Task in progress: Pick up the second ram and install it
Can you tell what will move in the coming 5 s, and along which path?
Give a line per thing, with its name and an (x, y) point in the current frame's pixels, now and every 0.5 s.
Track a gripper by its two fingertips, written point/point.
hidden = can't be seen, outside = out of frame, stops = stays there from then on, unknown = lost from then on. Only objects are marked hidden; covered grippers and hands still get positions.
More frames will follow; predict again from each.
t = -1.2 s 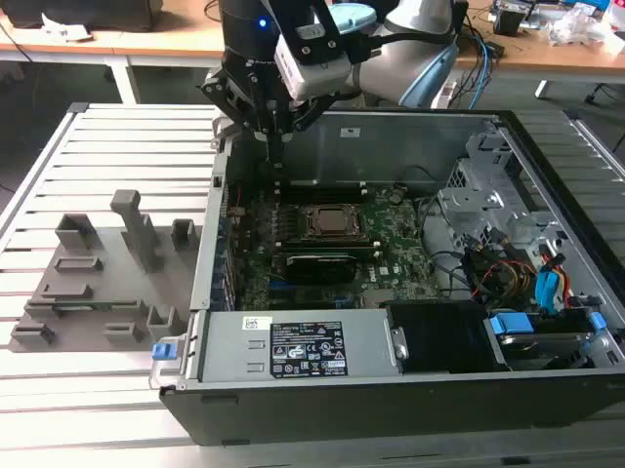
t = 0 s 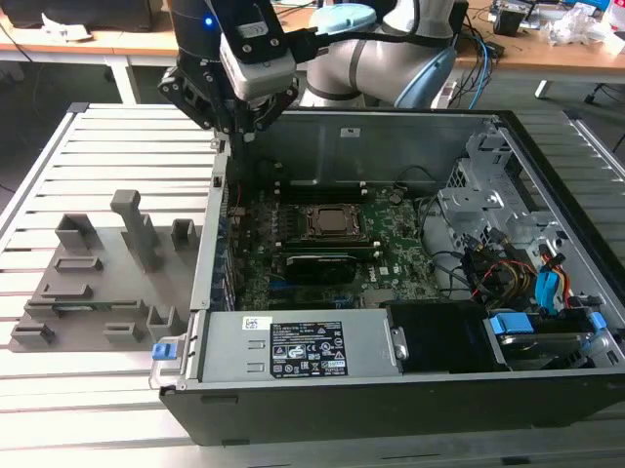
black robot gripper: (236, 161)/(242, 161) (216, 161)/(222, 161) (196, 160)/(202, 160) (175, 160)/(182, 160) (153, 160)/(159, 160) (129, 160)/(136, 160) (105, 160)/(112, 160) (82, 160)/(89, 160) (62, 160)/(70, 160) (54, 162)/(62, 163) (47, 168)/(54, 169)

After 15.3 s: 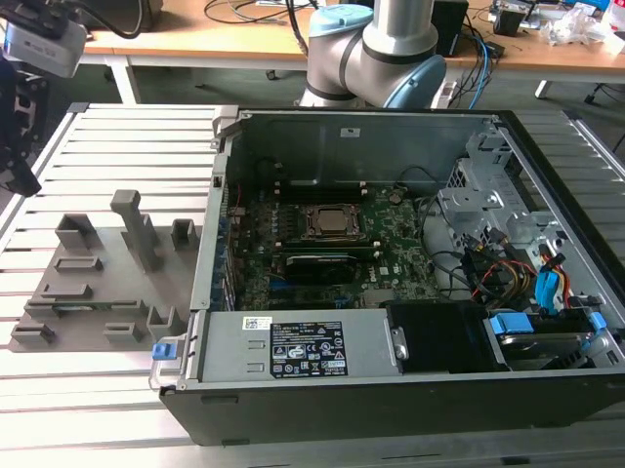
black robot gripper: (29, 195)/(35, 190) (29, 195)/(35, 190) (29, 195)/(34, 190) (29, 195)/(34, 190) (29, 195)/(34, 189) (29, 195)/(34, 189) (27, 200)/(37, 186) (26, 206)/(40, 185) (28, 211)/(43, 190) (32, 217)/(46, 196) (36, 223)/(50, 202)

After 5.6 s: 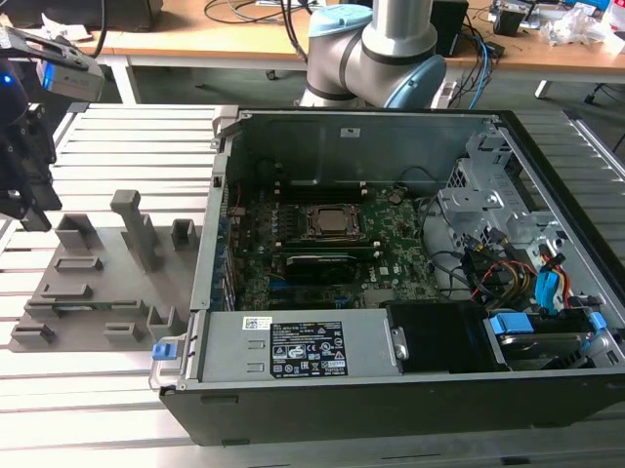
black robot gripper: (41, 230)/(54, 209) (45, 235)/(58, 214) (48, 241)/(61, 219) (52, 245)/(64, 224) (54, 249)/(67, 227) (57, 252)/(69, 231) (59, 256)/(71, 234) (61, 259)/(73, 238) (64, 263)/(76, 242) (67, 266)/(78, 245) (70, 270)/(80, 249)

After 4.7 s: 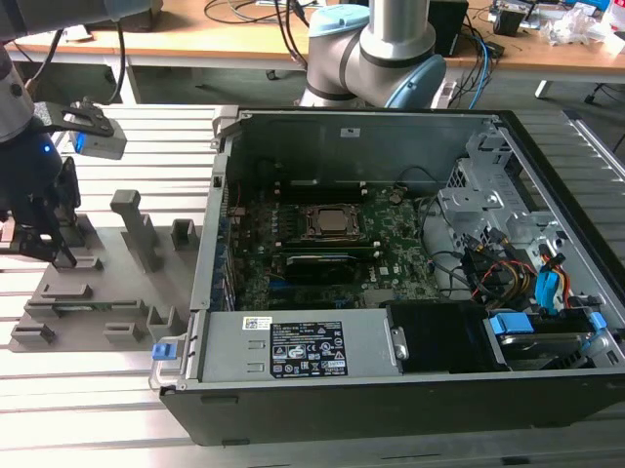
black robot gripper: (67, 267)/(78, 246) (71, 273)/(82, 252) (74, 278)/(85, 258) (76, 285)/(86, 264) (78, 291)/(88, 270) (80, 297)/(90, 277) (82, 303)/(92, 283) (85, 311)/(95, 292) (85, 314)/(94, 295) (86, 312)/(92, 299) (88, 308)/(90, 303)

